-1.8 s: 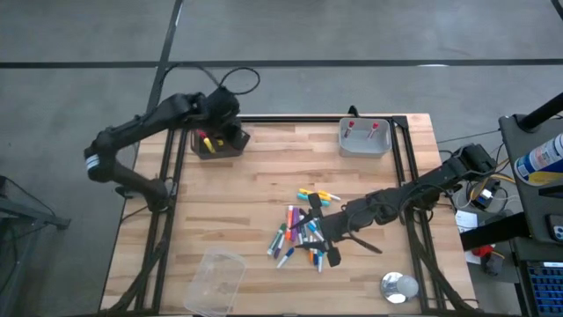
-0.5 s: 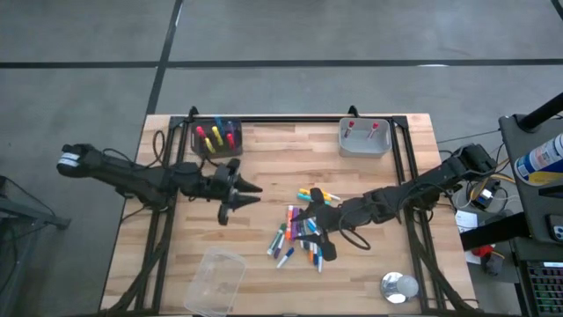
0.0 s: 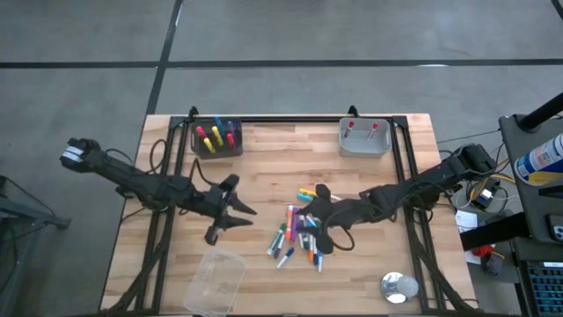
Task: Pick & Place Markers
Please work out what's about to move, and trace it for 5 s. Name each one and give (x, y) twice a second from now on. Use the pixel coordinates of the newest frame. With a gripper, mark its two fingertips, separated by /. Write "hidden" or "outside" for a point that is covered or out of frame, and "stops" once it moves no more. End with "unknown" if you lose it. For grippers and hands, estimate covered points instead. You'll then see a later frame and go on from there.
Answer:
robot's right gripper: (296, 228)/(296, 214) (301, 207)/(305, 195) (303, 192)/(308, 181) (308, 189)/(313, 179) (310, 193)/(316, 183) (312, 194)/(318, 184) (313, 196)/(318, 186) (315, 198)/(320, 188) (315, 199)/(320, 189) stops

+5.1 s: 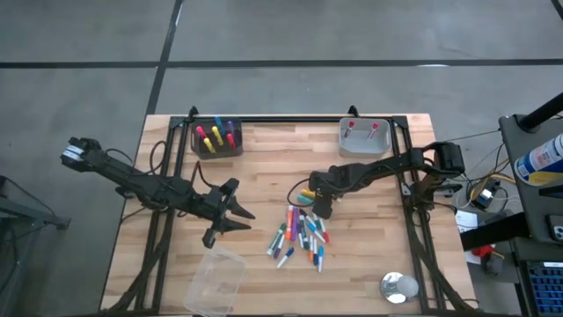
teal marker: (313, 201) (313, 201) (313, 201) (313, 201) (313, 201) (313, 201) (313, 201) (311, 201) (307, 201) (302, 204) (297, 210)
robot's left gripper: (255, 219)/(252, 227) (255, 217)/(252, 225) (255, 216)/(253, 224) (255, 216)/(253, 224) (255, 216)/(253, 224) (255, 216)/(253, 225) (255, 216)/(253, 225) (255, 216)/(253, 225) (257, 210)/(255, 218) (257, 203)/(256, 211) (266, 207)/(266, 214)
robot's right gripper: (318, 201)/(321, 193) (319, 199)/(321, 194) (315, 196)/(316, 193) (314, 198)/(315, 195) (312, 204)/(314, 197) (312, 206)/(315, 198) (313, 208)/(316, 201) (314, 204)/(315, 202) (309, 203)/(310, 200) (305, 209)/(305, 206) (300, 213)/(300, 209)

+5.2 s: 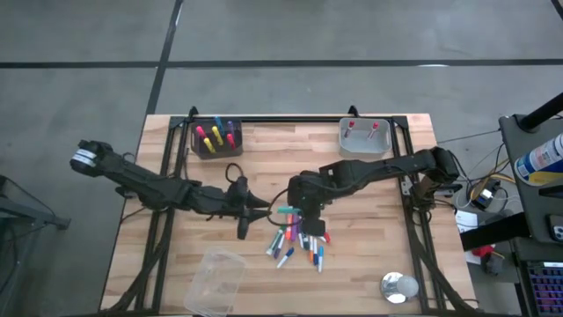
teal marker: (296, 211) (294, 213) (293, 215) (293, 216) (294, 216) (290, 209) (277, 187) (259, 176) (242, 189) (237, 197) (245, 191)
robot's left gripper: (271, 205)/(272, 212) (279, 211)/(280, 218) (282, 212)/(282, 219) (282, 214)/(282, 220) (282, 214)/(283, 218) (280, 210)/(280, 213) (266, 184)/(267, 188) (246, 180)/(246, 184) (233, 192)/(231, 197) (227, 198)/(224, 204) (234, 193)/(232, 198)
robot's right gripper: (299, 215)/(299, 211) (300, 219)/(300, 215) (300, 219)/(300, 215) (300, 219)/(299, 215) (300, 219)/(299, 215) (301, 219)/(301, 208) (299, 214)/(299, 201) (284, 214)/(286, 202) (261, 211)/(262, 200) (256, 204)/(257, 194) (256, 201)/(255, 188)

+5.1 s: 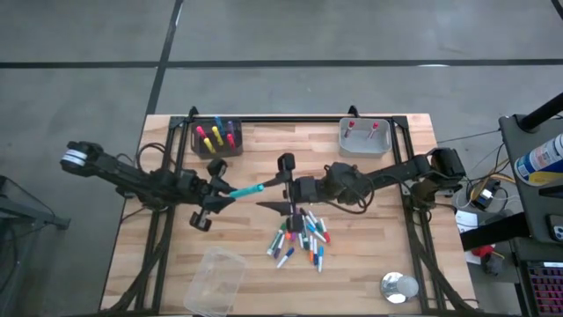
teal marker: (246, 190) (257, 189) (261, 188) (263, 188) (262, 187) (259, 189) (270, 194) (282, 200) (288, 205) stops
robot's left gripper: (237, 193)/(235, 198) (247, 191)/(245, 196) (251, 192)/(250, 197) (254, 192)/(253, 197) (258, 189)/(256, 196) (270, 197)/(267, 209) (264, 200)/(262, 211) (257, 193)/(256, 205) (261, 191)/(260, 204) (265, 195)/(265, 207) (266, 194)/(266, 206)
robot's right gripper: (257, 202)/(255, 187) (257, 199)/(255, 181) (257, 196)/(256, 183) (257, 192)/(256, 186) (256, 192)/(255, 187) (255, 194)/(254, 189) (266, 201)/(265, 197) (286, 206)/(286, 202) (293, 212)/(294, 209) (289, 211)/(289, 207) (289, 211)/(289, 207)

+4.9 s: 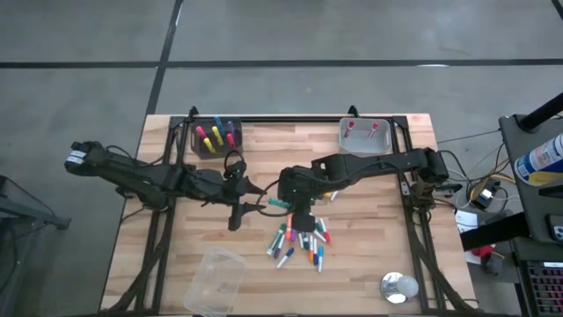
teal marker: (284, 205) (284, 205) (284, 205) (284, 205) (284, 205) (281, 204) (277, 204) (253, 186) (233, 169) (224, 156) (217, 145)
robot's left gripper: (266, 194)/(266, 206) (273, 198)/(273, 211) (274, 198)/(273, 210) (273, 200)/(273, 208) (274, 199)/(274, 206) (273, 201)/(273, 205) (269, 199)/(269, 204) (247, 184)/(248, 189) (230, 166)/(232, 170) (219, 151)/(221, 155) (213, 140)/(215, 143)
robot's right gripper: (289, 211)/(289, 207) (289, 211)/(289, 207) (289, 211)/(289, 207) (289, 211)/(289, 207) (289, 211)/(289, 207) (289, 211)/(289, 207) (289, 212)/(289, 200) (283, 209)/(285, 194) (267, 229)/(266, 214) (283, 242)/(278, 226) (306, 236)/(300, 220)

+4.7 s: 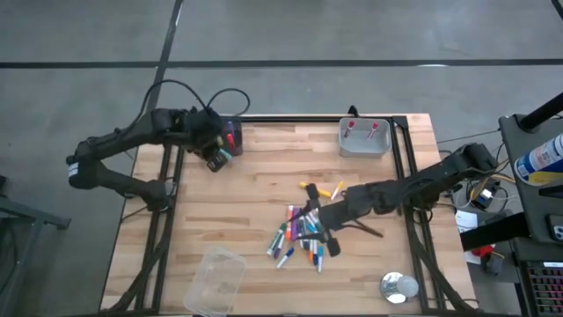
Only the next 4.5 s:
teal marker: (221, 151) (214, 142) (214, 139) (214, 137) (217, 138) (219, 139) stops
robot's left gripper: (216, 147)/(218, 150) (213, 138)/(215, 141) (215, 138)/(218, 141) (211, 132)/(214, 135) (214, 133)/(217, 135) (216, 133)/(219, 136) (218, 132)/(220, 135) (218, 134)/(220, 136) stops
robot's right gripper: (294, 241)/(288, 225) (310, 235)/(304, 219) stops

